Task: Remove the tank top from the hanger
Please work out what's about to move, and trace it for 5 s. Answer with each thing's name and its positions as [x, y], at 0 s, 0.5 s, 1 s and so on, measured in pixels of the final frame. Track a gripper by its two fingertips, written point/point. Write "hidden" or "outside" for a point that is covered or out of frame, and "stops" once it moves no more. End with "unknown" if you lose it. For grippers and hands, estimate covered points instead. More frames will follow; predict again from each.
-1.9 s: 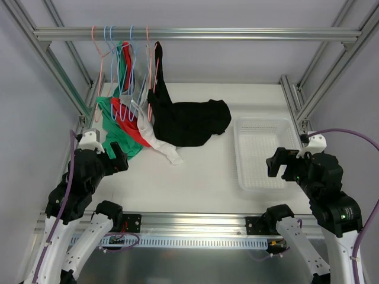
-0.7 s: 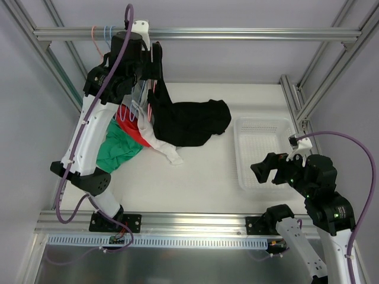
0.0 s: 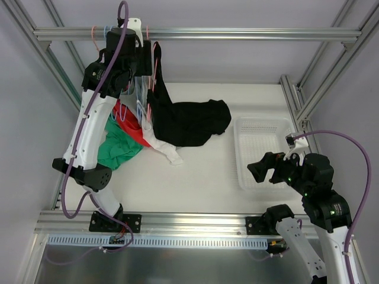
black tank top: [185, 117] [185, 117] [186, 117] [186, 117] [188, 120] [187, 134] [184, 143] [193, 145] [200, 152] [203, 156] [203, 156]
pink hanger: [152, 75] [152, 73] [157, 75] [155, 79] [158, 103] [173, 147] [173, 157] [178, 149] [199, 109] [201, 81] [195, 76]
white tank top: [155, 127] [155, 127] [155, 127] [155, 127] [155, 127] [155, 117] [156, 117] [157, 118] stops
robot's left gripper: [133, 63]/[148, 64] [143, 59]/[154, 60] [154, 68]/[156, 68] [154, 61]/[154, 61] [159, 91]/[159, 91] [171, 152]/[171, 152] [172, 159]/[172, 160] [175, 162]/[175, 162] [190, 118]/[190, 119] [181, 92]/[181, 93] [171, 118]/[171, 118]
robot's right gripper: [249, 165]/[268, 162] [247, 164]/[266, 161] [247, 165]/[265, 161] [247, 165]/[265, 161] [245, 164]/[262, 159] [215, 148]/[226, 141] [202, 138]/[203, 138] [242, 112]/[242, 112] [227, 129]/[227, 129] [211, 169]/[213, 168] [218, 151]/[239, 147]

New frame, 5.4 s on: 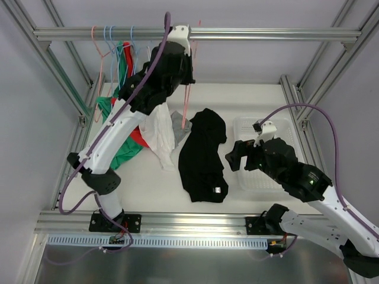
black tank top: [203, 156] [203, 156] [203, 156] [203, 156] [203, 156] [203, 156] [204, 161] [209, 157] [238, 138] [268, 138] [266, 157]
pink hanger: [190, 72] [196, 70] [190, 75] [189, 68] [185, 63] [189, 72] stops
robot's left gripper: [191, 68]/[192, 68] [197, 66]/[197, 66] [193, 70]/[194, 70] [193, 66]/[193, 66] [189, 58]/[189, 58] [180, 71]/[195, 71] [131, 101]/[156, 100] [110, 142]/[133, 144] [112, 156]/[135, 159] [113, 156]/[136, 158] [114, 153]/[137, 155]
robot's right gripper: [227, 155]/[248, 150] [227, 161]/[247, 155] [210, 164]/[229, 156] [202, 160]/[220, 153] [202, 161]/[220, 153] [203, 155]/[221, 148] [197, 150]/[214, 144] [211, 147]/[211, 147] [263, 94]/[264, 94] [296, 115]/[296, 115] [270, 138]/[271, 138]

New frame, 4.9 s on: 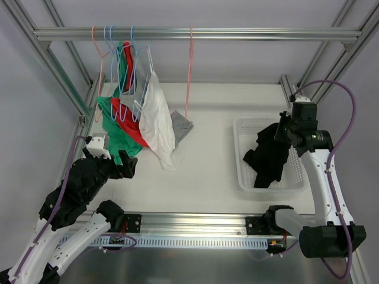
black tank top: [269, 154] [262, 157] stops
white tank top: [158, 120] [158, 120] [158, 120] [158, 120] [157, 117] [158, 132] [158, 149] [161, 165] [164, 172] [169, 170] [184, 168]
blue hanger: [140, 75] [140, 75] [140, 75] [141, 73] [142, 69] [146, 106] [151, 149] [155, 178] [157, 185] [160, 175] [178, 139]
robot's left gripper: [114, 155]/[136, 158] [116, 115]/[141, 115] [131, 75]/[154, 76] [135, 72]/[141, 72] [141, 65]/[141, 65] [141, 77]/[142, 77] [142, 133]/[142, 133] [155, 185]/[155, 185] [156, 185]/[156, 185] [156, 185]/[156, 186] [164, 134]/[164, 135]
robot's right gripper: [278, 133]/[278, 133] [260, 139]/[280, 145] [255, 137]/[274, 140] [246, 142]/[263, 143] [245, 143]/[261, 143] [240, 143]/[255, 141] [227, 152]/[238, 146] [194, 180]/[202, 171] [191, 162]/[191, 161] [210, 145]/[210, 145] [241, 115]/[241, 115]

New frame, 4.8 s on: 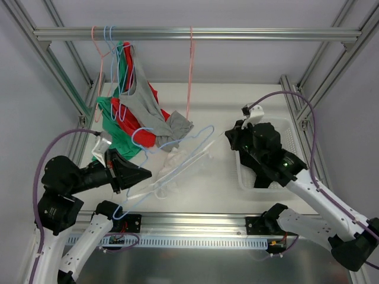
white tank top: [175, 169] [196, 167] [185, 169] [177, 184] [176, 184] [176, 184] [176, 184] [176, 184] [176, 184] [176, 184] [193, 172]
blue hanger: [162, 163] [197, 109] [172, 74] [186, 85] [150, 131] [172, 100] [176, 72] [183, 73] [184, 73] [177, 72] [185, 73]
robot's left gripper: [152, 171]/[152, 172] [208, 120]/[208, 121] [168, 99]/[169, 99] [178, 101]/[179, 102] [145, 132]/[146, 132] [176, 95]/[177, 95] [176, 62]/[177, 62] [186, 69]/[186, 69] [158, 84]/[176, 84] [110, 127]/[135, 125] [109, 152]/[133, 153]
robot's right gripper: [226, 131]/[226, 131] [233, 131]/[233, 131] [202, 173]/[202, 173] [206, 173]/[206, 173] [203, 174]/[221, 166] [209, 173]/[227, 165] [210, 173]/[229, 165] [211, 173]/[229, 165] [195, 177]/[212, 167] [173, 180]/[189, 170] [195, 163]/[195, 163]

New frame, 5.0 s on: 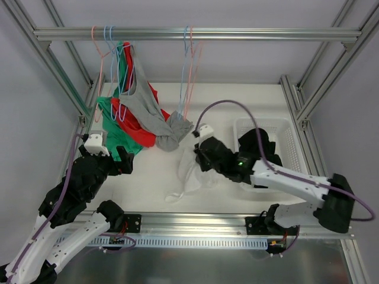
white tank top: [193, 172] [257, 126] [268, 143] [266, 150] stops
grey tank top: [152, 110] [152, 110] [152, 110] [152, 110] [152, 110] [152, 110] [152, 110] [154, 111] [161, 113] [167, 118] [164, 143]
blue hanger: [123, 75] [123, 75] [123, 75] [123, 75] [123, 75] [123, 75] [125, 75] [128, 74] [142, 74] [150, 87] [151, 151]
robot's left gripper: [109, 152]/[133, 153] [110, 153]/[133, 154] [110, 153]/[133, 154] [110, 153]/[133, 153] [107, 118]/[133, 117] [114, 64]/[141, 64] [116, 69]/[137, 70] [127, 73]/[130, 73] [145, 71]/[146, 71] [149, 84]/[149, 84] [149, 161]/[150, 161]
robot's right gripper: [198, 158]/[198, 158] [266, 116]/[266, 116] [284, 132]/[284, 132] [269, 144]/[270, 144] [268, 139]/[280, 143] [274, 135]/[297, 140] [254, 145]/[273, 146] [252, 147]/[270, 146] [249, 144]/[266, 142] [246, 144]/[260, 142] [221, 163]/[229, 157]

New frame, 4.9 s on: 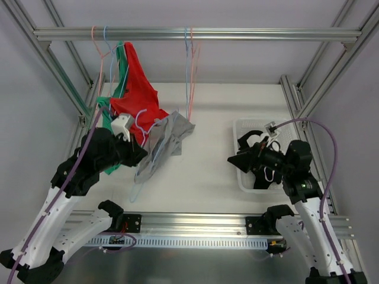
grey tank top: [163, 142] [167, 152] [170, 155] [183, 145] [202, 159] [207, 165] stops
blue hanger: [150, 148] [159, 174] [164, 177] [179, 134] [193, 86] [158, 90] [145, 116] [151, 93] [165, 78] [172, 71] [171, 73]
robot's left gripper: [147, 151]/[148, 151] [159, 184]/[159, 184] [160, 184]/[160, 184] [168, 156]/[168, 156] [211, 107]/[211, 108] [144, 118]/[145, 119] [149, 141]/[150, 141] [159, 86]/[160, 86] [171, 69]/[171, 69] [176, 70]/[177, 70] [171, 75]/[175, 75]
robot's right gripper: [228, 158]/[237, 153] [190, 164]/[199, 158] [196, 152]/[196, 152] [233, 118]/[233, 118] [229, 142]/[229, 142] [208, 166]/[208, 166] [202, 148]/[221, 143] [222, 144]/[242, 139] [222, 153]/[241, 146] [218, 159]/[236, 152] [210, 166]/[227, 158]

